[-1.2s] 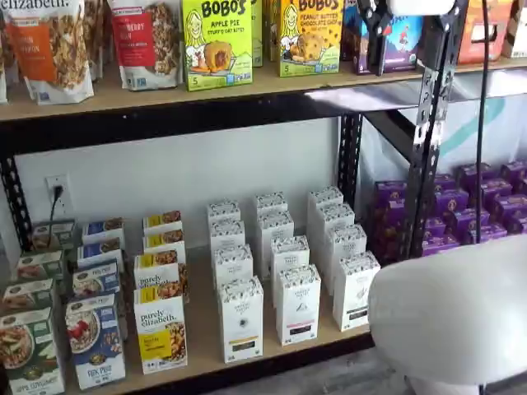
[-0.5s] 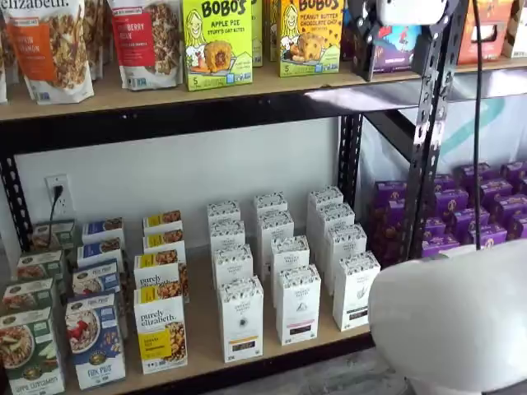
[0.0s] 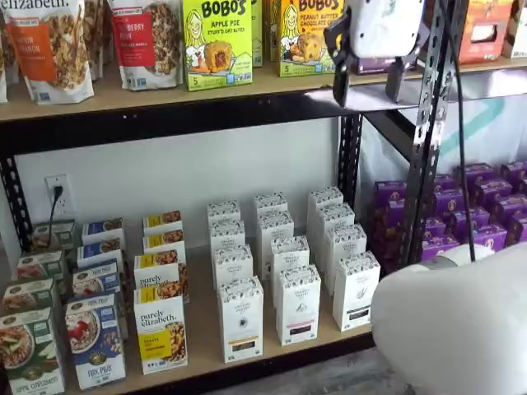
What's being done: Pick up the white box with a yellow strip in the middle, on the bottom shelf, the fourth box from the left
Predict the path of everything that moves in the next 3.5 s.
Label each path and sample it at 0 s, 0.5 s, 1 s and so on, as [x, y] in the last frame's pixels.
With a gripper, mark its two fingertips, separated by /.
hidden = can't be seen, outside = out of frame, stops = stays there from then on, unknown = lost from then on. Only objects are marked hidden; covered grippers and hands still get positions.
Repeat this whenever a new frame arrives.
gripper: [341, 98]/[389, 95] [312, 143]/[358, 139] [285, 187]/[328, 179] [267, 216]/[308, 210] [257, 238]/[295, 231] [249, 256]/[284, 249] [243, 277]/[277, 270] [240, 293]/[273, 285]

